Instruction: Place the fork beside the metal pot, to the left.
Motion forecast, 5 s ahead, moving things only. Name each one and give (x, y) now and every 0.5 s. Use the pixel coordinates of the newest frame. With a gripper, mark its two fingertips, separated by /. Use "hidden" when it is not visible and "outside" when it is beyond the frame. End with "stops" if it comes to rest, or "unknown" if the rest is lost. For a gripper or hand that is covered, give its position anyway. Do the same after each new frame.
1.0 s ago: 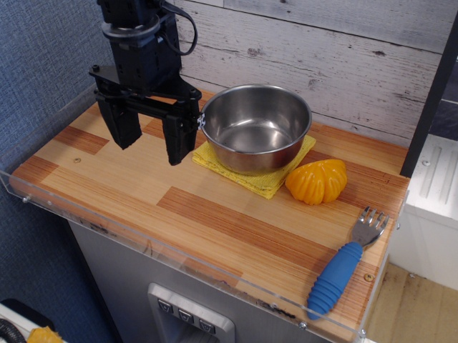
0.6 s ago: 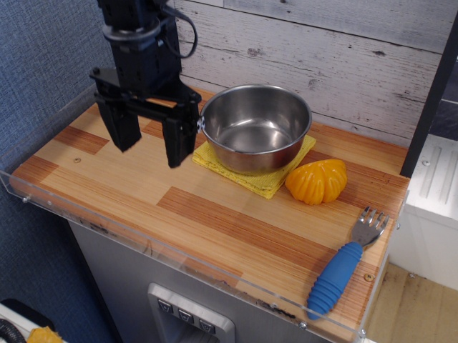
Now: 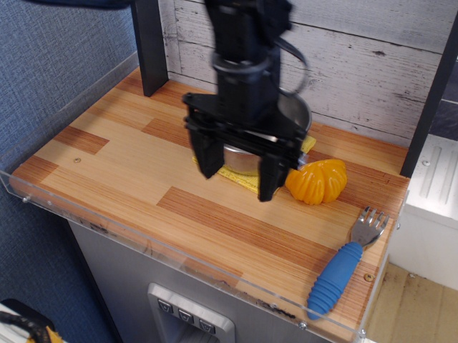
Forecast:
fork with blue handle: (345, 264) (345, 264) (345, 264) (345, 264) (346, 264) (327, 244) (260, 166) (182, 129) (130, 99) (136, 111) (142, 124)
black robot gripper: (209, 177)/(264, 201) (251, 227)/(313, 252) (271, 250)/(331, 274) (299, 259)/(345, 279) (327, 267)/(359, 285) (312, 247)/(343, 262) (248, 168)/(280, 180) (170, 130)/(197, 141) (117, 101)/(142, 111) (123, 114)/(146, 123) (129, 126)/(150, 134)

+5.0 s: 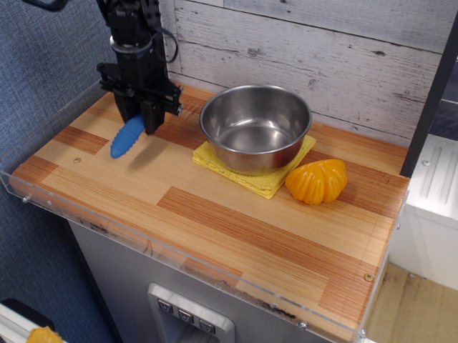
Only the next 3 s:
fork with blue handle: (142, 124) (149, 126) (156, 129) stops
black robot gripper: (129, 126)/(150, 134) (135, 129)/(157, 137) (142, 131)/(163, 140) (132, 126)/(165, 140) (109, 104)/(148, 115) (132, 112)/(178, 125) (156, 120)/(208, 134)

